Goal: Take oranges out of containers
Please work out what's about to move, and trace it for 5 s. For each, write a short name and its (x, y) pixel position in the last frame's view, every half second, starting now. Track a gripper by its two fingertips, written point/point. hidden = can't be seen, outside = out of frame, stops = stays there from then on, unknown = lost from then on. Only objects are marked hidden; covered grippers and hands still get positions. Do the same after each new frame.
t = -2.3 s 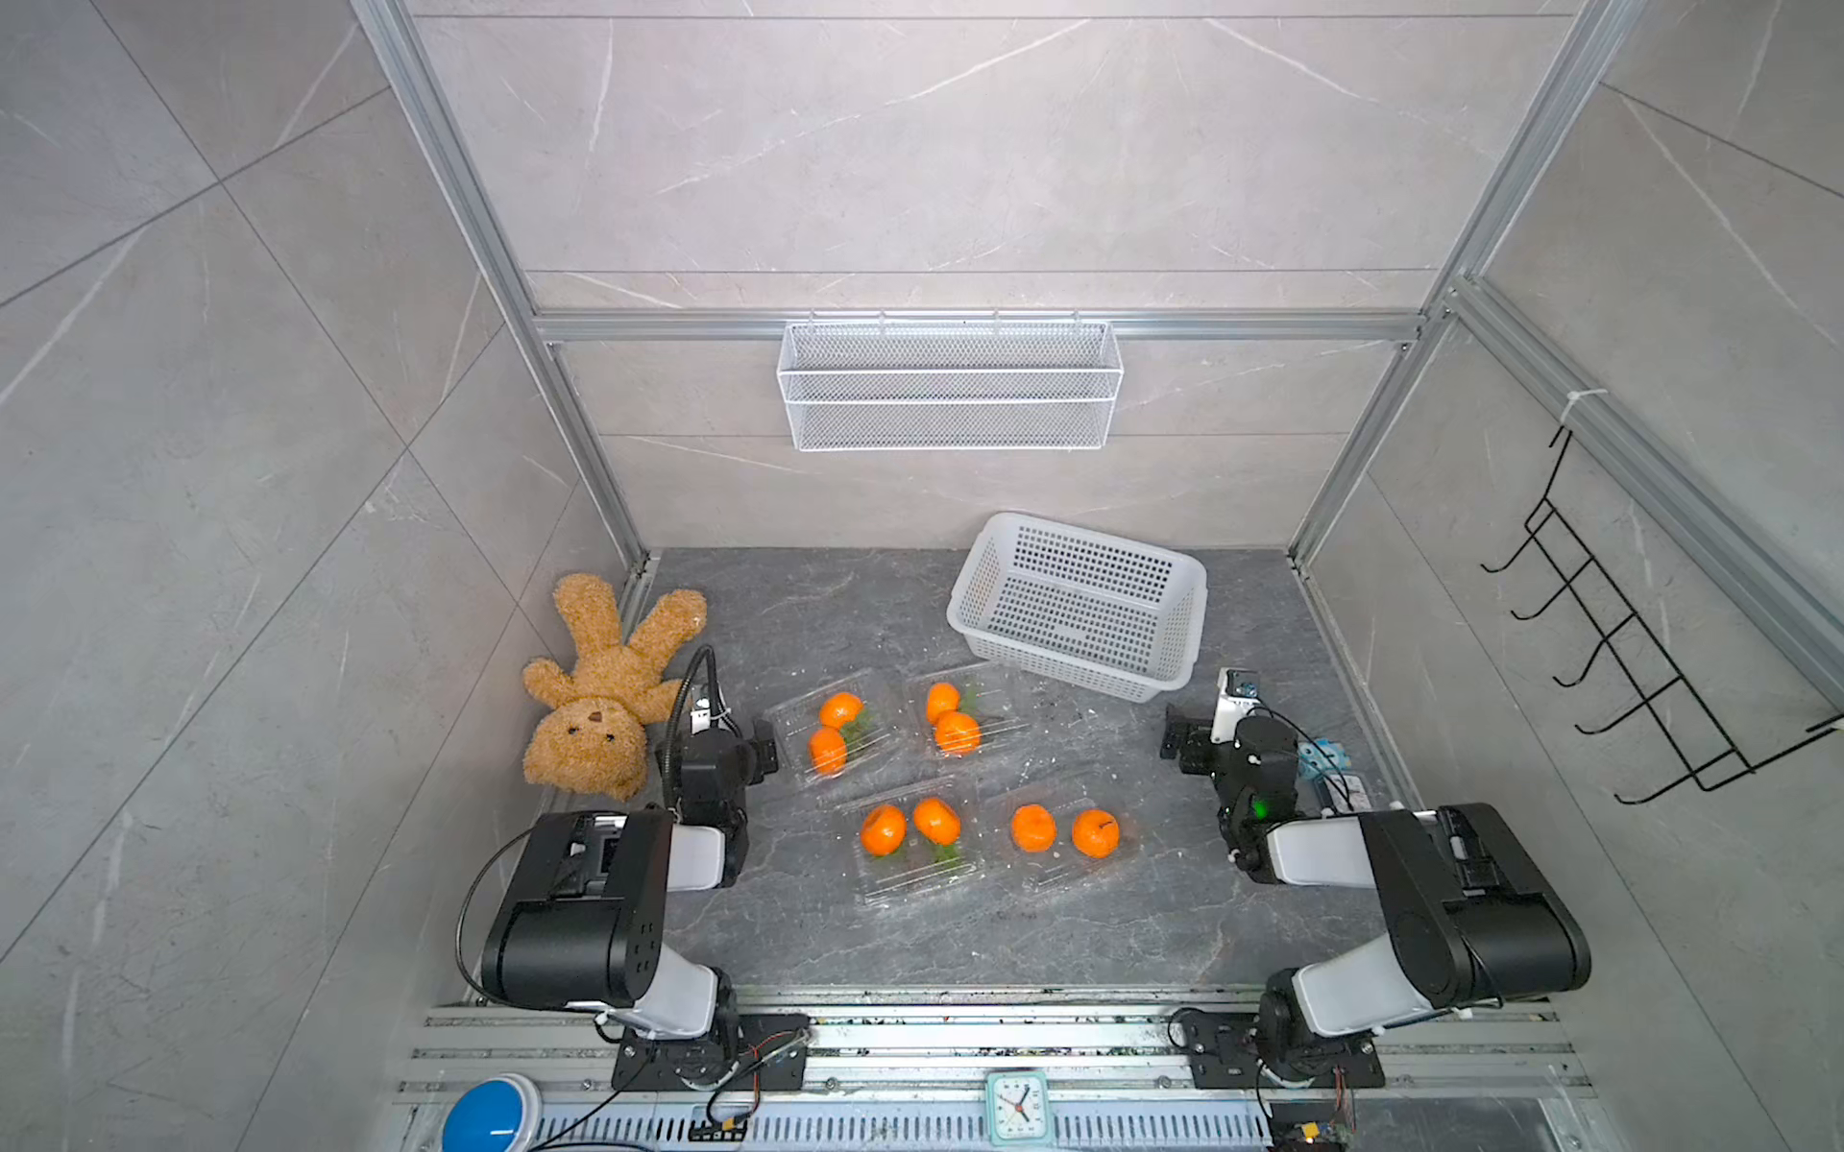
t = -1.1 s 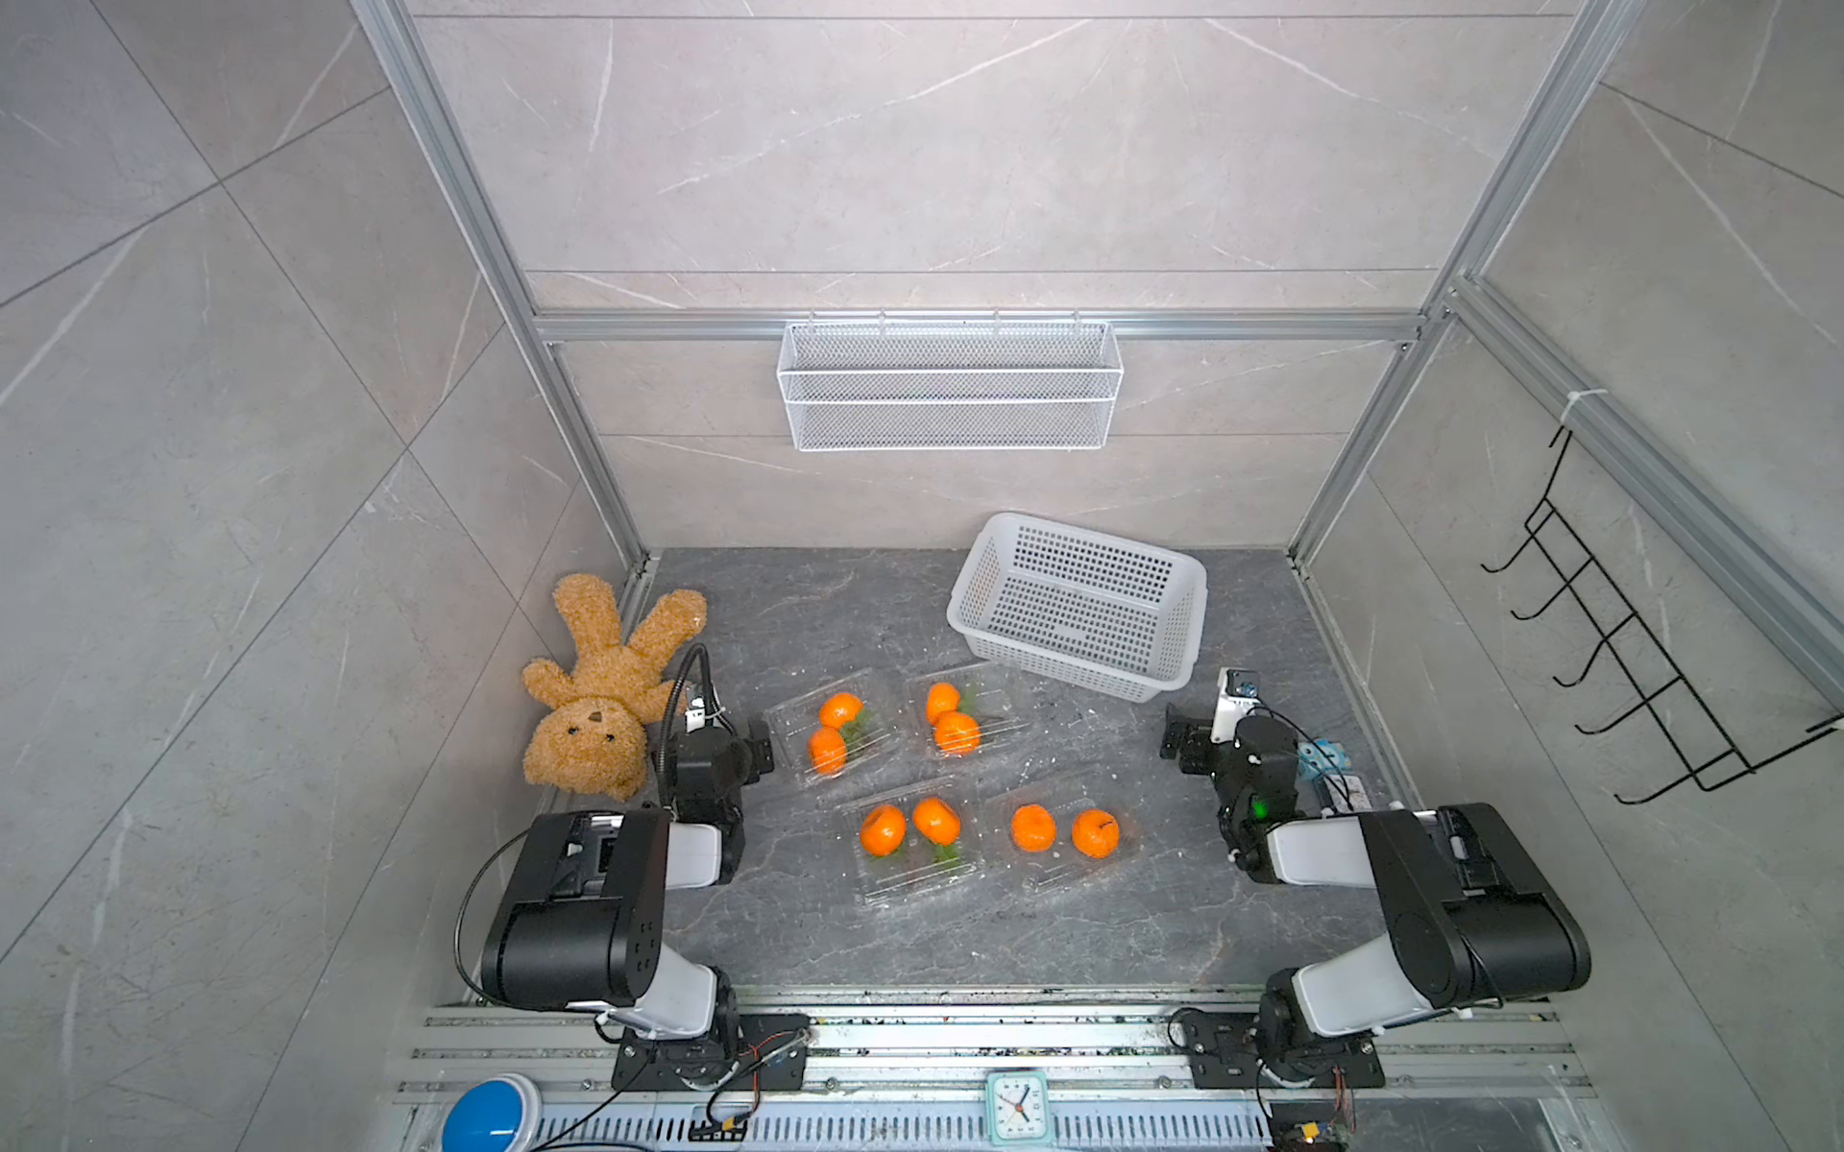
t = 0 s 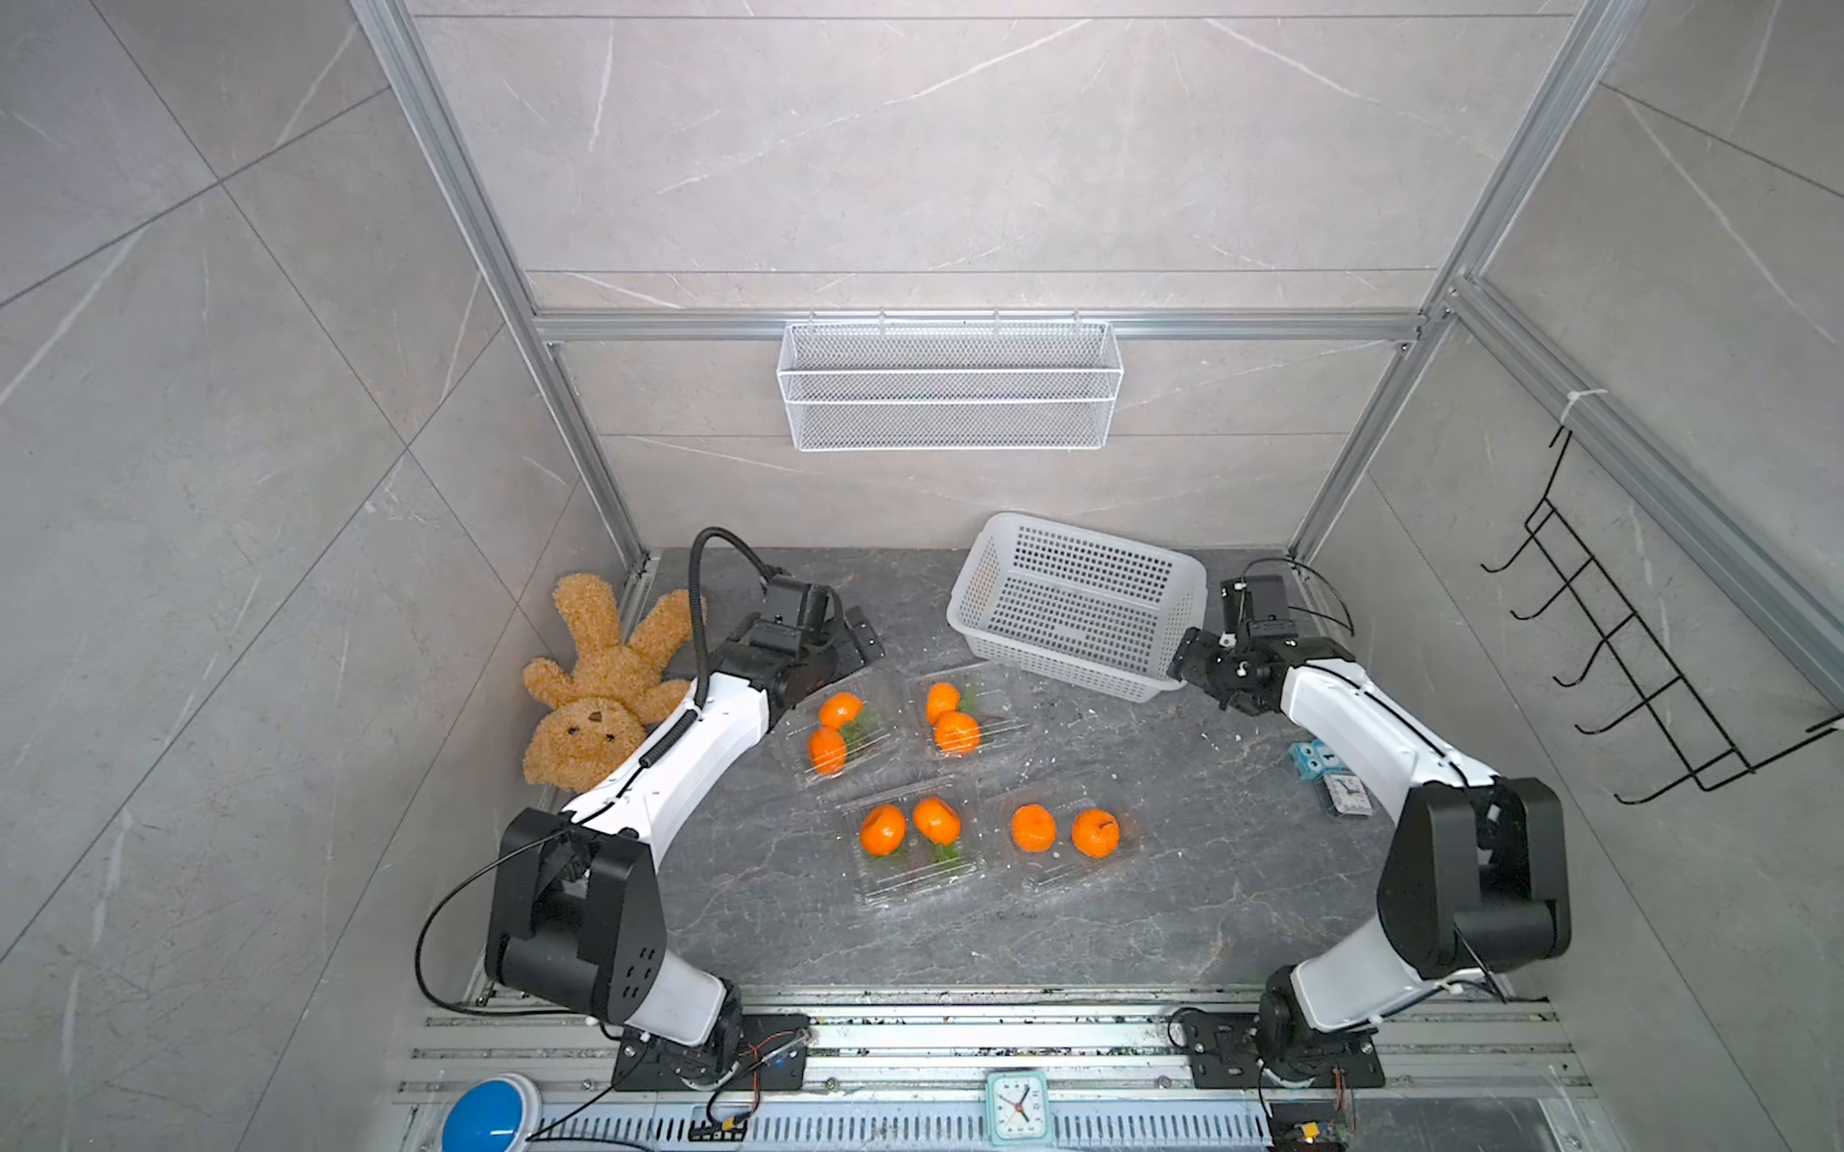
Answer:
white perforated plastic basket: (1078, 605) (1086, 607) (1131, 604) (1207, 609) (1240, 613) stops
clear clamshell of leafy oranges: (838, 729) (838, 729) (838, 729) (838, 729) (838, 729) (838, 729) (841, 729) (843, 729) (845, 720) (848, 675) (847, 654)
clear clamshell of oranges: (962, 714) (962, 714) (962, 714) (962, 714) (962, 714) (962, 714) (957, 709) (952, 704) (949, 692) (954, 654) (959, 634)
robot's left gripper: (805, 669)/(866, 634) (858, 686)/(916, 652) (893, 678)/(953, 647) (904, 687)/(964, 658) (907, 700)/(968, 673) (887, 692)/(952, 668) (773, 767)/(843, 731) (783, 814)/(839, 764) (798, 771)/(846, 720) (798, 693)/(844, 645) (797, 811)/(850, 761)
robot's right gripper: (1179, 660)/(1231, 684) (1174, 671)/(1202, 685) (1206, 671)/(1216, 679) (1279, 698)/(1285, 709) (1258, 696)/(1262, 710) (1240, 644)/(1272, 714) (1016, 704)/(1085, 711) (988, 760)/(1055, 750) (930, 714)/(992, 706) (889, 650)/(951, 648) (955, 764)/(1020, 759)

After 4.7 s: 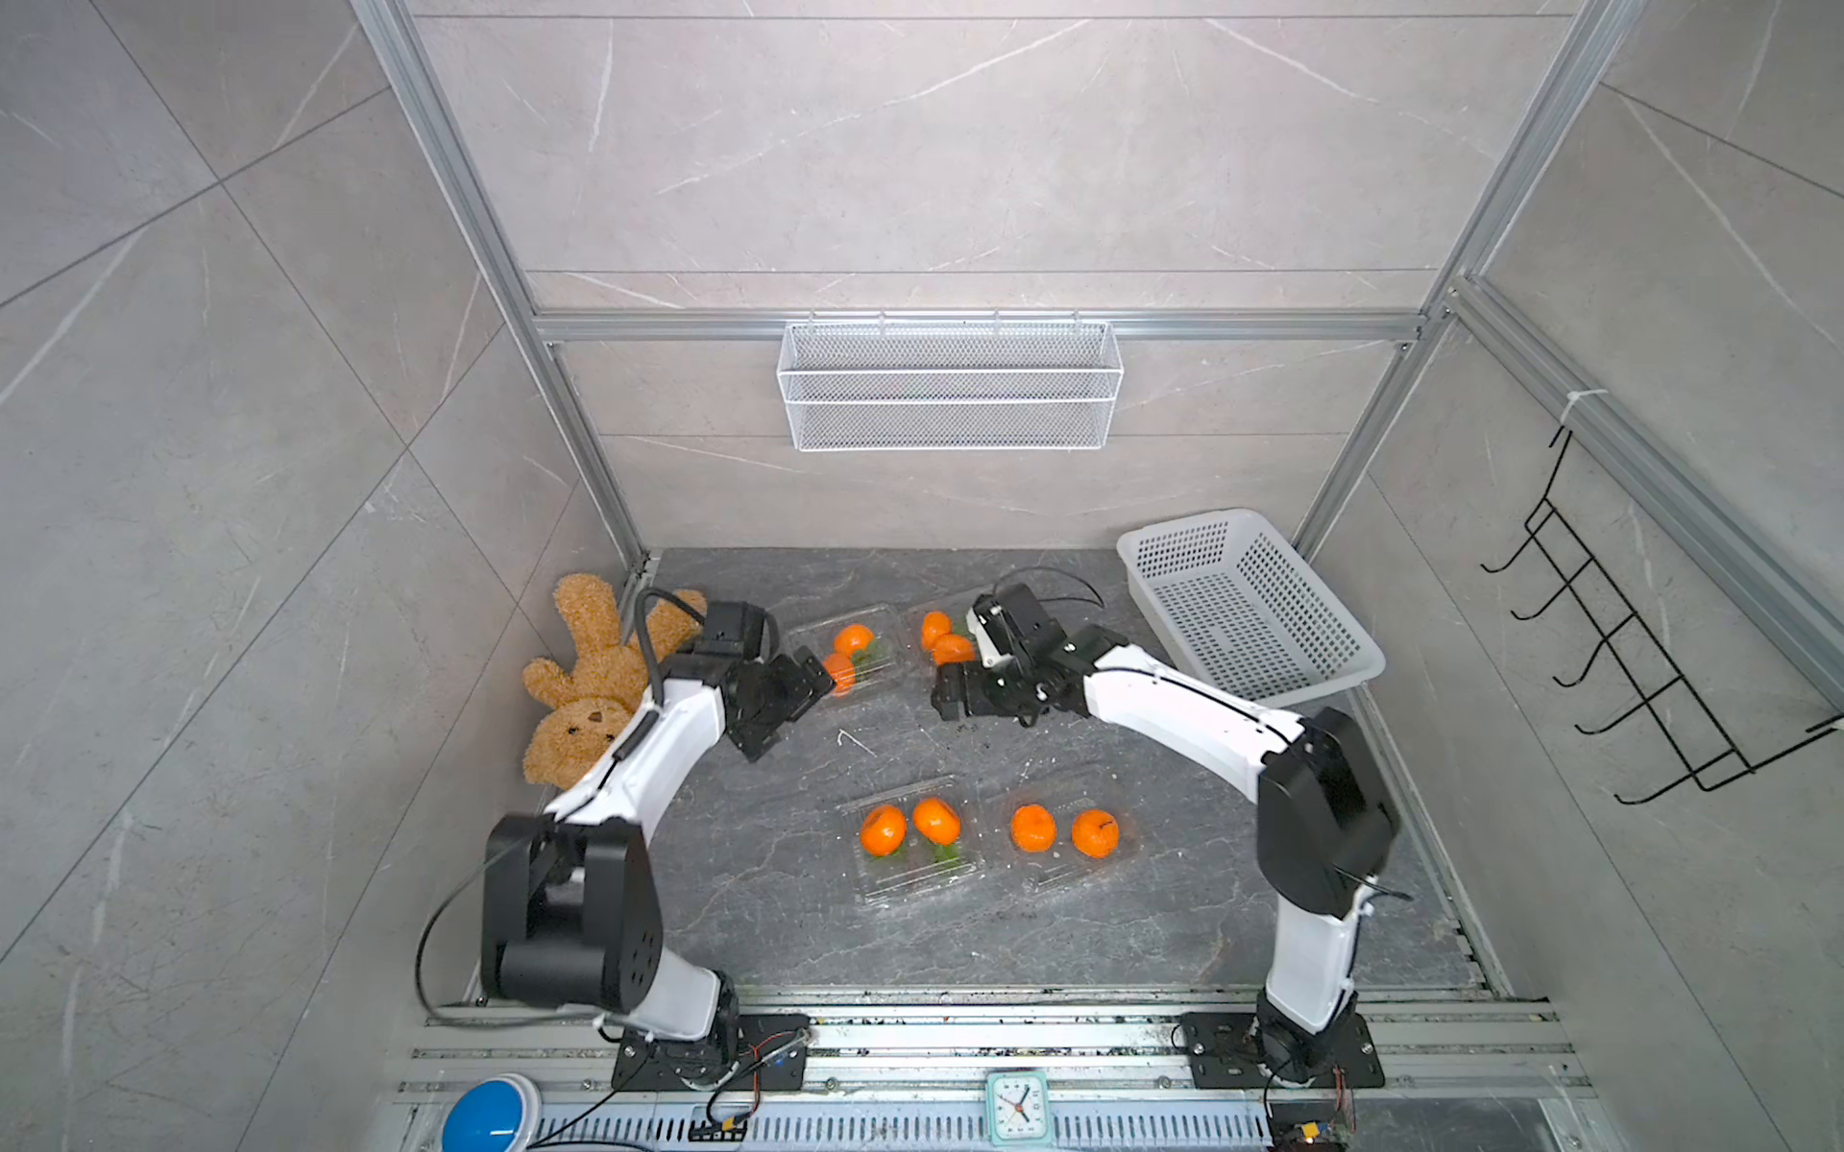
clear clamshell of leafy oranges: (911, 838) (911, 838) (894, 805) (864, 742) (857, 734) stops
clear clamshell of oranges: (1063, 832) (1067, 843) (1072, 855) (1072, 855) (1072, 855) (1072, 855) (1071, 855) (1062, 842) (1036, 792) (1011, 749) (996, 726)
robot's left gripper: (781, 732)/(832, 683) (817, 862)/(869, 810) (849, 839)/(893, 784) (797, 739)/(836, 682) (767, 743)/(814, 691) (808, 758)/(868, 715) (961, 851)/(1026, 815) (1009, 837)/(1067, 796) (955, 729)/(1000, 679) (910, 686)/(963, 648) (917, 724)/(976, 692)
robot's right gripper: (931, 698)/(996, 695) (933, 793)/(994, 783) (915, 791)/(963, 789) (867, 689)/(910, 697) (884, 672)/(945, 682) (1042, 705)/(1110, 714) (1083, 795)/(1149, 805) (1079, 813)/(1131, 831) (1038, 739)/(1083, 761) (1026, 676)/(1076, 705) (1022, 690)/(1059, 716)

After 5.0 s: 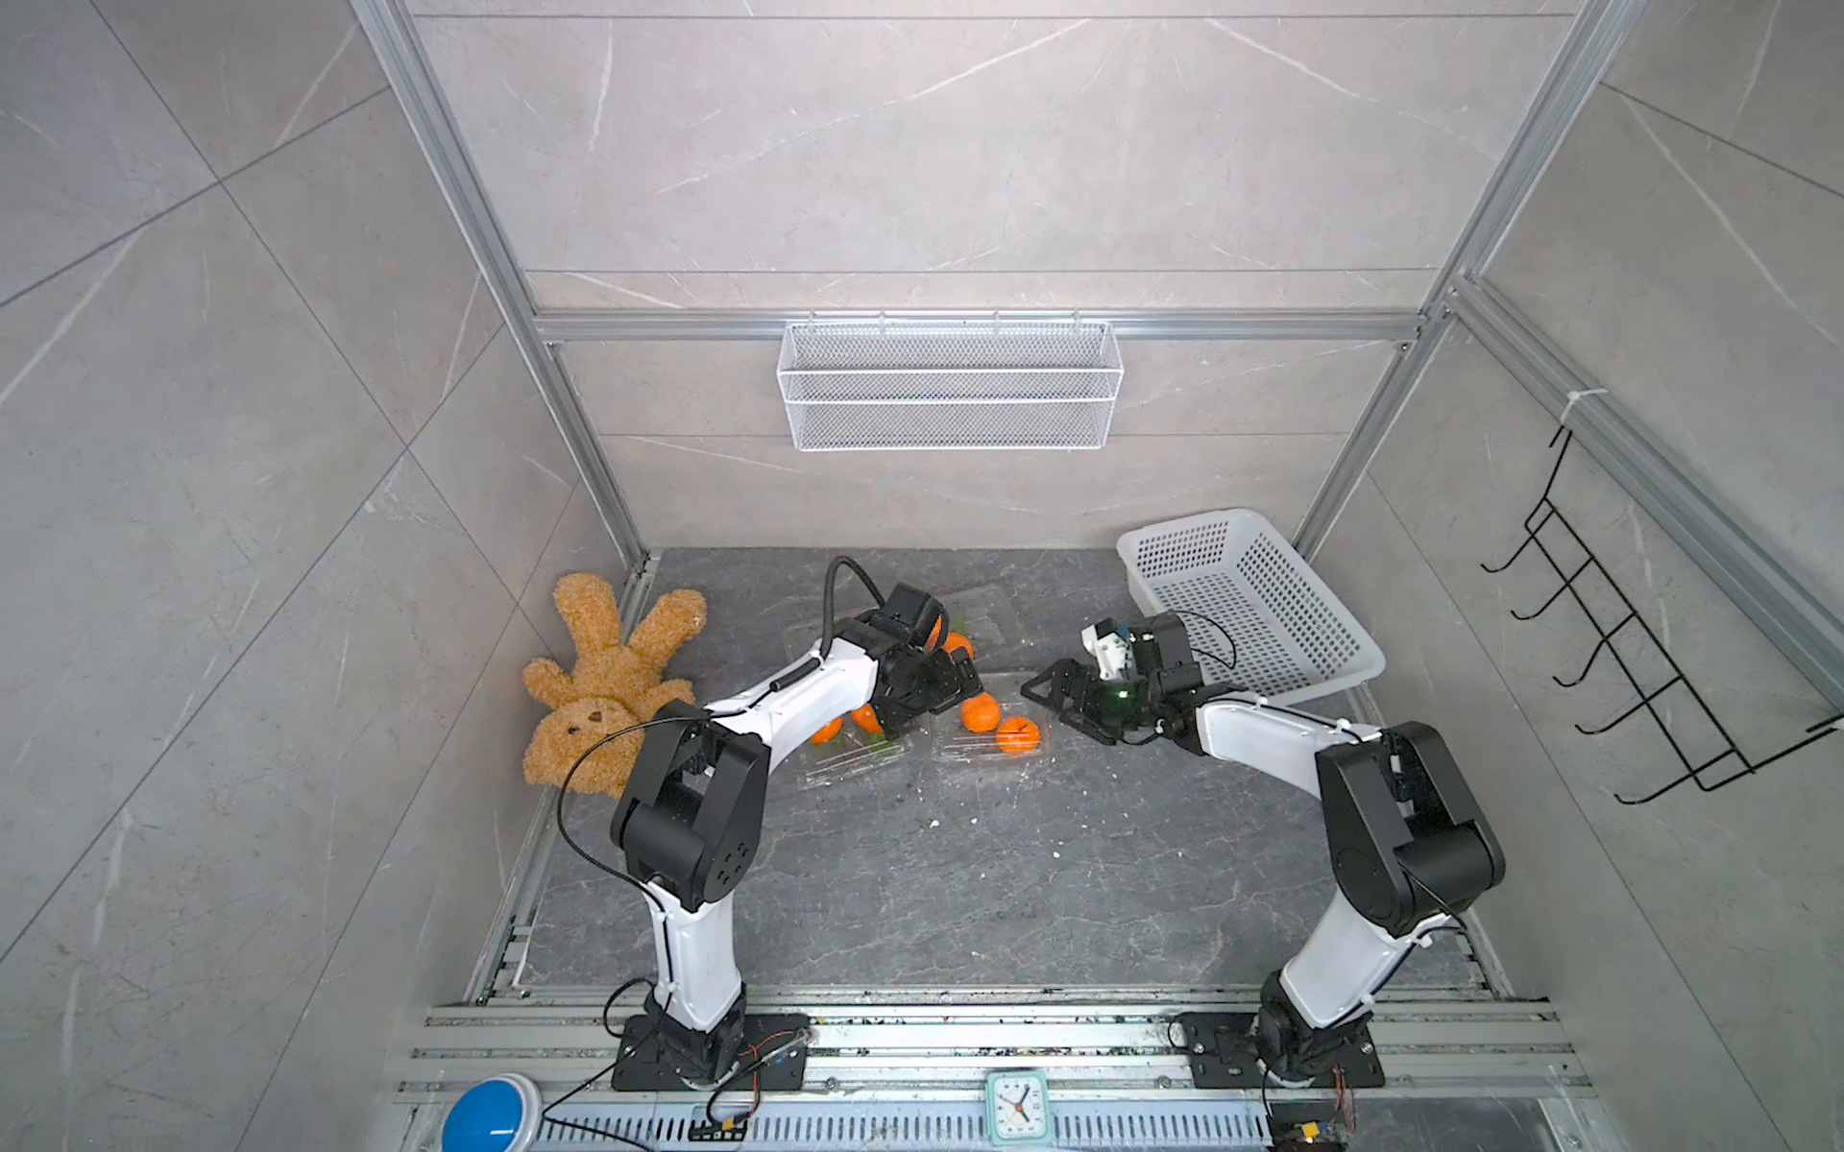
robot's right gripper: (1023, 690)/(1060, 716) (989, 717)/(1024, 740) (1011, 711)/(1046, 739) (1011, 695)/(1037, 723) (1033, 691)/(1055, 721) (1039, 683)/(1058, 709) (1021, 718)/(1038, 739) (1035, 715)/(1052, 740) stops

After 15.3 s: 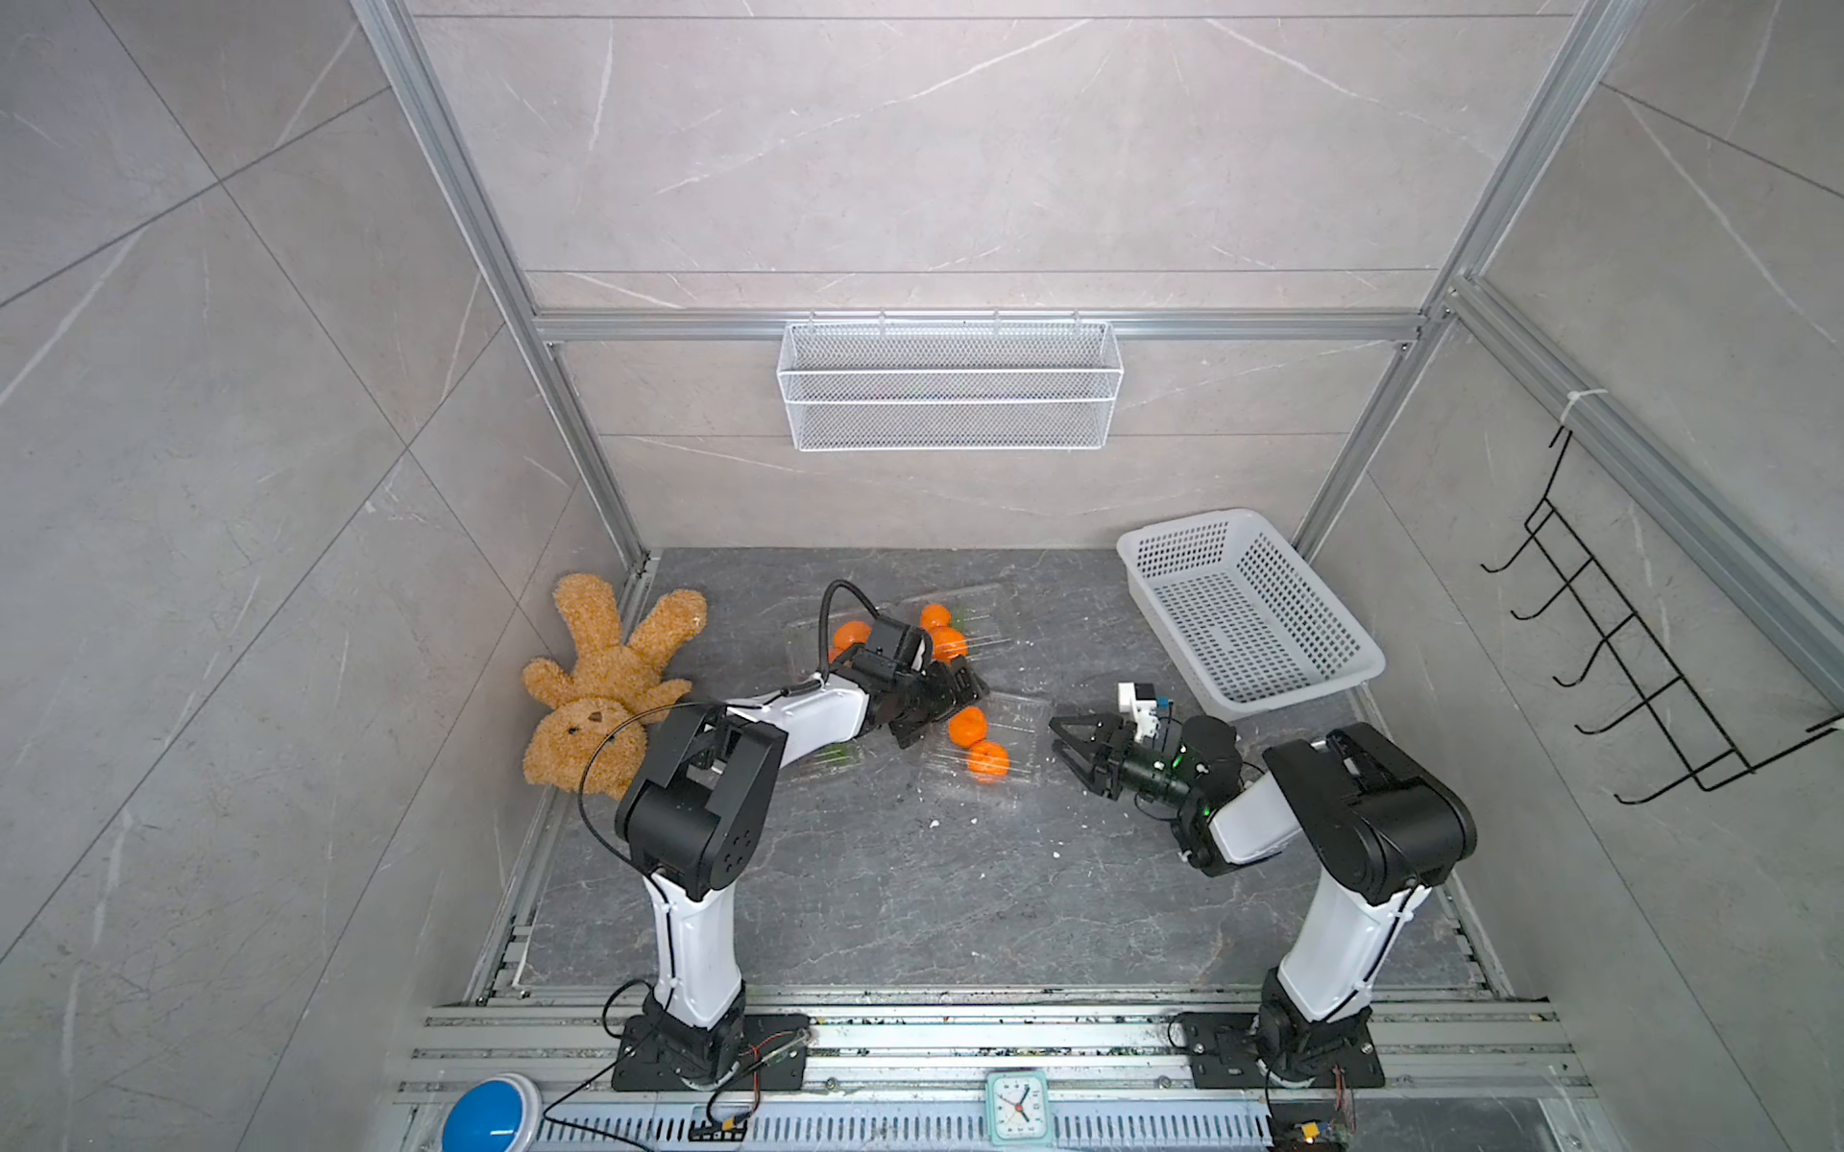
robot's right gripper: (1051, 722)/(1052, 744) (1065, 726)/(1067, 749) (1059, 727)/(1062, 750) (1055, 728)/(1058, 749) (1049, 731)/(1051, 750) (1038, 730)/(1041, 747) (1031, 733)/(1034, 749) (1017, 729)/(1021, 747) (1016, 735)/(1019, 749) (1022, 725)/(1024, 736) (1040, 705)/(1040, 717)

